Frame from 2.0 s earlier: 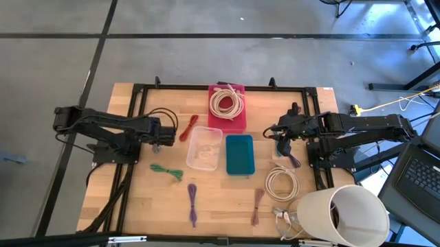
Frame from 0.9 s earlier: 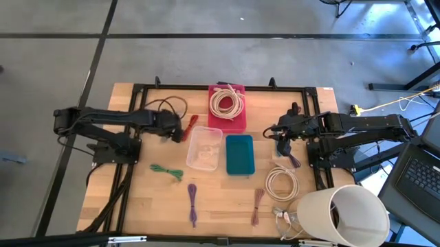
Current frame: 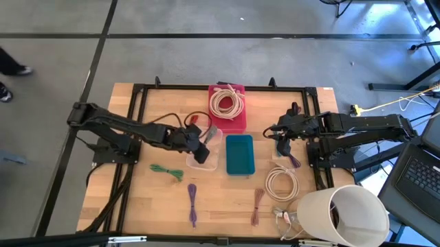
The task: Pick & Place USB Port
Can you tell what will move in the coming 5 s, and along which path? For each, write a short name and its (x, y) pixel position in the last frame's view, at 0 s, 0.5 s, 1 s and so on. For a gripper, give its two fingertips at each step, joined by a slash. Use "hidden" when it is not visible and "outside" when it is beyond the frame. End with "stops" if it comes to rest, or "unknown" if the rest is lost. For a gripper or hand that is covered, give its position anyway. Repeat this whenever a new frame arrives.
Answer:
grey bundled cable: (204, 141) (205, 142) (207, 147) (210, 151) (211, 154) stops
robot's left gripper: (204, 145)/(205, 146) (204, 147)/(205, 147) (208, 150)/(208, 150) (208, 153)/(211, 154) (211, 147)/(214, 149) (188, 120)/(189, 122) (173, 104)/(174, 106) (178, 102)/(178, 104) (177, 91)/(178, 94) (176, 90)/(176, 93) (178, 100)/(178, 103)
robot's right gripper: (269, 136)/(271, 130) (269, 137)/(271, 130) (269, 137)/(271, 130) (269, 137)/(271, 130) (269, 137)/(271, 130) (269, 135)/(270, 128) (276, 102)/(279, 93) (297, 69)/(304, 61) (299, 92)/(304, 91) (298, 102)/(302, 101) (293, 115)/(299, 116)

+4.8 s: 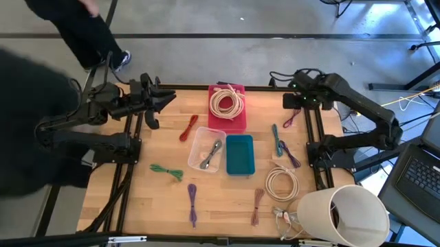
maroon bundled cable: (292, 117) (292, 117) (292, 117) (292, 116) (285, 113) (262, 106) (234, 98) (212, 92) (208, 98) (204, 103) (202, 116)
robot's left gripper: (176, 92)/(176, 95) (180, 104)/(180, 107) (181, 98)/(181, 101) (180, 95)/(181, 98) (180, 94)/(180, 97) (180, 92)/(181, 95) (208, 95)/(207, 99) (214, 94)/(210, 100) (212, 98)/(211, 100) (209, 99)/(208, 100) (207, 117)/(207, 117)
robot's right gripper: (297, 107)/(303, 107) (289, 118)/(294, 120) (290, 113)/(295, 116) (291, 117)/(295, 120) (285, 114)/(286, 114) (262, 93)/(262, 93) (235, 93)/(235, 93) (210, 98)/(210, 98) (206, 104)/(206, 104) (214, 102)/(214, 95) (265, 90)/(272, 84)

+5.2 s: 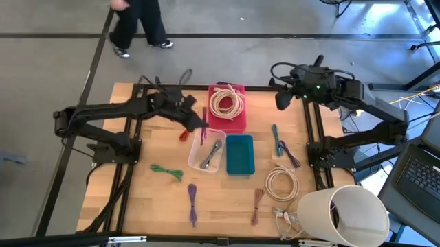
maroon bundled cable: (203, 126) (209, 141) (209, 148) (209, 152) stops
teal bundled cable: (277, 140) (277, 140) (277, 140) (277, 140) (277, 140) (277, 140) (277, 140) (277, 140) (275, 134) (261, 106) (232, 90)
robot's left gripper: (209, 126)/(209, 126) (210, 143)/(211, 144) (209, 152)/(210, 152) (208, 151)/(212, 155) (208, 122)/(212, 128) (175, 83)/(178, 90) (171, 77)/(175, 86) (172, 78)/(176, 86) (172, 77)/(176, 86) (174, 79)/(178, 87) (207, 82)/(207, 90)
robot's right gripper: (273, 84)/(280, 78) (281, 84)/(288, 78) (282, 86)/(290, 79) (282, 86)/(290, 79) (284, 98)/(292, 93) (274, 126)/(282, 124) (275, 133)/(282, 132) (272, 137)/(280, 136) (273, 138)/(275, 137) (261, 95)/(261, 95) (227, 92)/(227, 91)

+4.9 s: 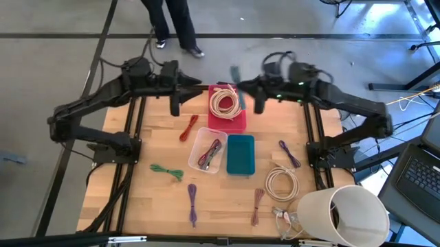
teal bundled cable: (239, 87) (217, 96) (212, 98) (212, 99) (218, 104) (218, 106) (228, 93) (223, 93) (219, 97) (218, 99) (214, 110)
robot's left gripper: (202, 82)/(202, 91) (217, 88)/(213, 97) (215, 94)/(213, 98) (214, 96)/(213, 100) (216, 95)/(215, 99) (214, 88)/(209, 99) (214, 85)/(210, 95) (219, 84)/(215, 94) (219, 86)/(215, 93) (217, 92)/(216, 94) (216, 98)/(215, 99)
robot's right gripper: (235, 87)/(235, 86) (209, 94)/(209, 93) (209, 98)/(209, 97) (209, 98)/(210, 95) (212, 100)/(212, 100) (214, 103)/(214, 102) (225, 91)/(225, 91) (221, 92)/(221, 91) (216, 96)/(216, 95) (215, 96)/(216, 91) (257, 83)/(267, 72)

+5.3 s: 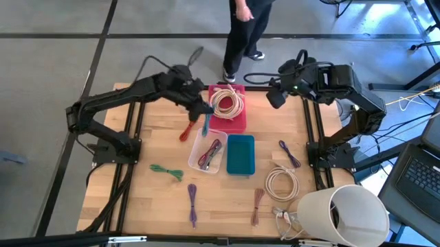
teal bundled cable: (208, 119) (209, 137) (210, 152) stops
dark purple bundled cable: (289, 154) (289, 154) (289, 154) (289, 154) (289, 154) (289, 154) (289, 154) (289, 154) (287, 142) (272, 107) (249, 88)
robot's left gripper: (213, 111)/(214, 112) (215, 133)/(216, 134) (218, 143)/(219, 144) (217, 140)/(222, 144) (204, 100)/(205, 108) (173, 74)/(175, 86) (172, 70)/(175, 82) (172, 70)/(175, 81) (171, 68)/(174, 79) (172, 68)/(176, 79) (191, 71)/(192, 83)
robot's right gripper: (274, 82)/(284, 73) (283, 78)/(293, 69) (289, 76)/(299, 67) (291, 76)/(301, 67) (283, 114)/(290, 107) (289, 146)/(298, 141) (286, 156)/(295, 152) (287, 158)/(293, 156) (288, 151)/(289, 151) (273, 106)/(273, 105) (252, 90)/(252, 89)

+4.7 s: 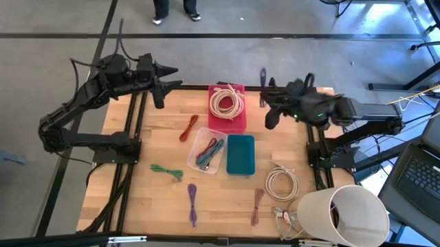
dark purple bundled cable: (263, 88) (240, 88) (225, 91) (217, 92) (213, 93) (209, 100) (202, 110) (206, 132) (210, 142) stops
robot's left gripper: (178, 70)/(182, 81) (205, 75)/(203, 86) (222, 84)/(217, 95) (223, 84)/(217, 94) (217, 95)/(217, 96) (216, 96)/(216, 96) (205, 103)/(205, 103) (210, 135)/(210, 135) (216, 139)/(216, 139) (218, 149)/(218, 149) (205, 141)/(206, 142)
robot's right gripper: (261, 94)/(261, 93) (238, 93)/(238, 92) (223, 96)/(223, 96) (213, 98)/(213, 97) (213, 97)/(213, 97) (220, 95)/(226, 82) (273, 87)/(285, 78) (277, 85)/(288, 75) (281, 83)/(290, 74) (283, 82)/(292, 73) (285, 80)/(295, 71)

